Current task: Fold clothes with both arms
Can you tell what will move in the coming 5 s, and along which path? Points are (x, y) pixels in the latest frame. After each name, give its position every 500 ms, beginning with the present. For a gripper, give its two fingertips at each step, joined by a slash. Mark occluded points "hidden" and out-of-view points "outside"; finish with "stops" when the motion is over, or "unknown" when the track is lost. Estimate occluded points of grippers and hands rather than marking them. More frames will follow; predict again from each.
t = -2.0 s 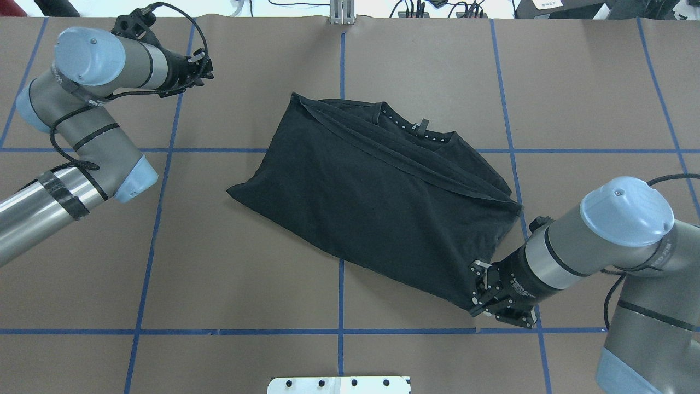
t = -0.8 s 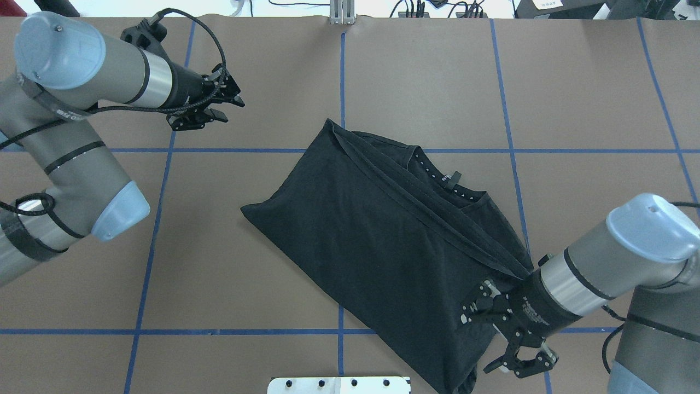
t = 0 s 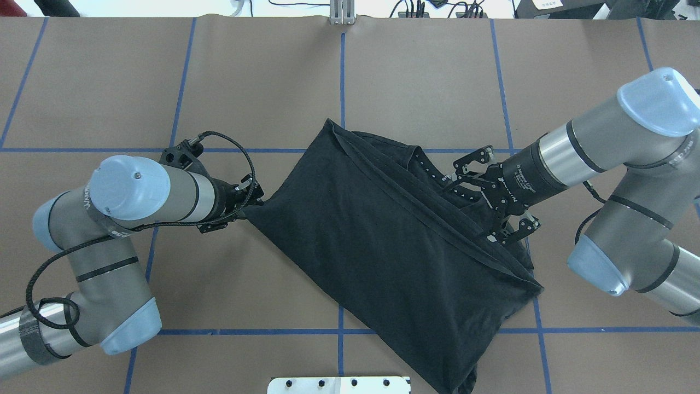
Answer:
black t-shirt: (401, 247) (401, 247) (401, 247) (400, 246) (391, 237) (378, 221) (353, 186) stops
robot's left gripper: (244, 213)/(260, 200) (244, 219)/(260, 206) (242, 221)/(260, 207) (246, 220)/(262, 208) (253, 204)/(254, 203) (252, 124)/(253, 123) (281, 61)/(282, 61) (275, 56)/(292, 46) (240, 82)/(264, 69) (214, 101)/(241, 87) (191, 115)/(221, 101)
robot's right gripper: (446, 194)/(473, 238) (448, 190)/(474, 233) (449, 191)/(475, 233) (448, 192)/(475, 235) (447, 192)/(474, 235) (449, 188)/(476, 232) (456, 158)/(482, 202) (437, 137)/(461, 180) (397, 180)/(432, 210) (391, 244)/(433, 245) (400, 268)/(424, 259)

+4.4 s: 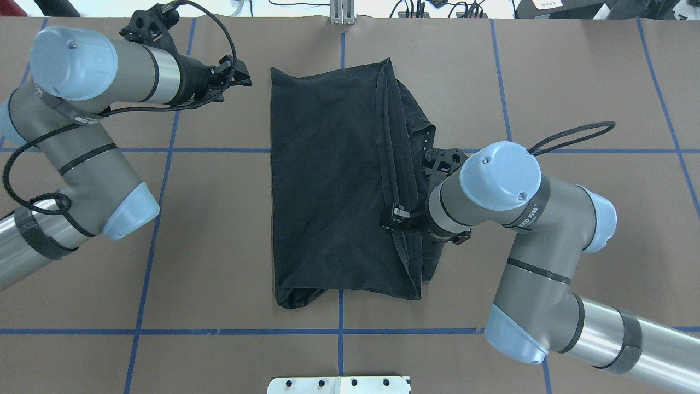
black t-shirt: (350, 184) (350, 184) (350, 184) (350, 184) (350, 184) (353, 188) (357, 194) stops
robot's left gripper: (222, 97)/(248, 83) (193, 112)/(223, 98) (191, 116)/(221, 102) stops
robot's right gripper: (390, 230)/(432, 240) (398, 263)/(428, 255) (402, 270)/(418, 262) (403, 269)/(412, 264) (405, 266)/(405, 266) (417, 266)/(417, 266) (432, 288)/(432, 288) (426, 286)/(428, 286) (431, 288)/(457, 290) (418, 278)/(440, 292) (420, 277)/(440, 295)

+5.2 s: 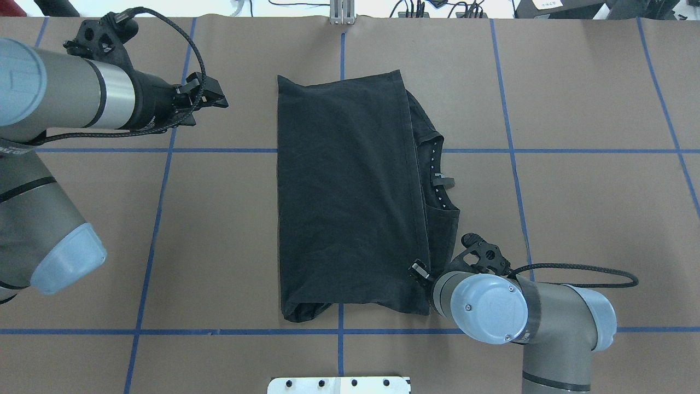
robot's left gripper: (195, 119)/(225, 102) (195, 119)/(225, 103) (195, 119)/(225, 103) (195, 119)/(225, 103) (195, 119)/(225, 103) (195, 119)/(225, 103) (196, 120)/(226, 103) (200, 124)/(228, 105) (227, 142)/(250, 115) (247, 207)/(263, 178) (264, 264)/(277, 239)
robot's right gripper: (420, 277)/(440, 295) (420, 276)/(440, 294) (421, 275)/(443, 295) (423, 277)/(446, 296) (426, 279)/(445, 295) (430, 281)/(441, 291) (434, 278)/(435, 280) (434, 276)/(434, 276) (436, 276)/(437, 276) stops

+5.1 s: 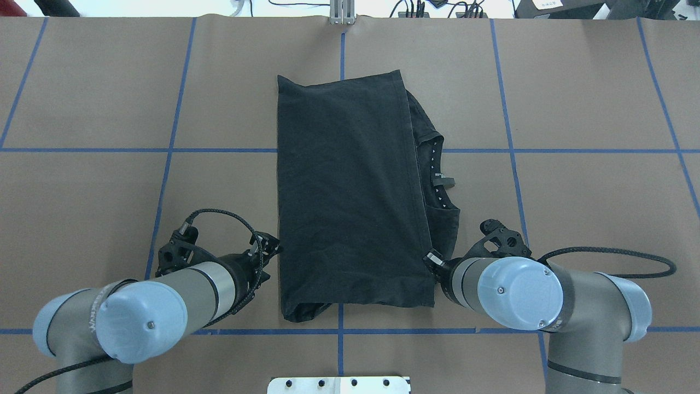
black t-shirt: (359, 196) (359, 196) (359, 196) (359, 196) (359, 196) (360, 199) (363, 203) (365, 211) (366, 216) (369, 202) (370, 178)
robot's left gripper: (265, 271)/(278, 246) (268, 316)/(282, 293) (273, 330)/(287, 307) (277, 323)/(290, 301) (281, 318)/(292, 297) (289, 303)/(289, 302) (282, 295)/(283, 295) (271, 295)/(271, 294) (281, 291)/(282, 291) (281, 275)/(281, 275) (275, 209)/(275, 209)
robot's right gripper: (440, 276)/(441, 277) (440, 277)/(440, 277) (440, 276)/(440, 277) (440, 276)/(440, 276) (439, 276)/(440, 276) (440, 277)/(440, 277) (443, 277)/(444, 277) (454, 291)/(454, 292) (458, 287)/(458, 287) (466, 246)/(466, 246) (458, 188)/(458, 188)

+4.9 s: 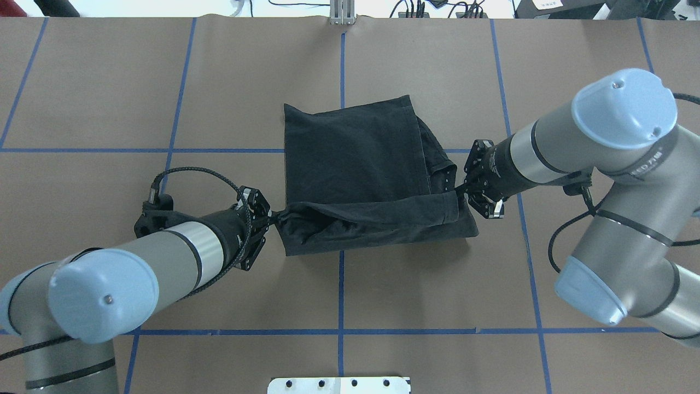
black t-shirt: (370, 180) (373, 172) (370, 164) (370, 153) (373, 144) stops
robot's left gripper: (275, 218)/(275, 218) (273, 167)/(273, 166) (277, 128)/(277, 128) (278, 90)/(279, 88) (260, 63)/(266, 43) (248, 73)/(263, 36) (186, 100)/(219, 76) (69, 109)/(110, 113) outside outside outside
robot's right gripper: (460, 197)/(460, 197) (452, 147)/(452, 147) (435, 108)/(435, 108) (427, 92)/(427, 92) (429, 45)/(434, 59) (450, 23)/(470, 56) (528, 42)/(561, 67) (647, 66)/(692, 77) outside outside outside

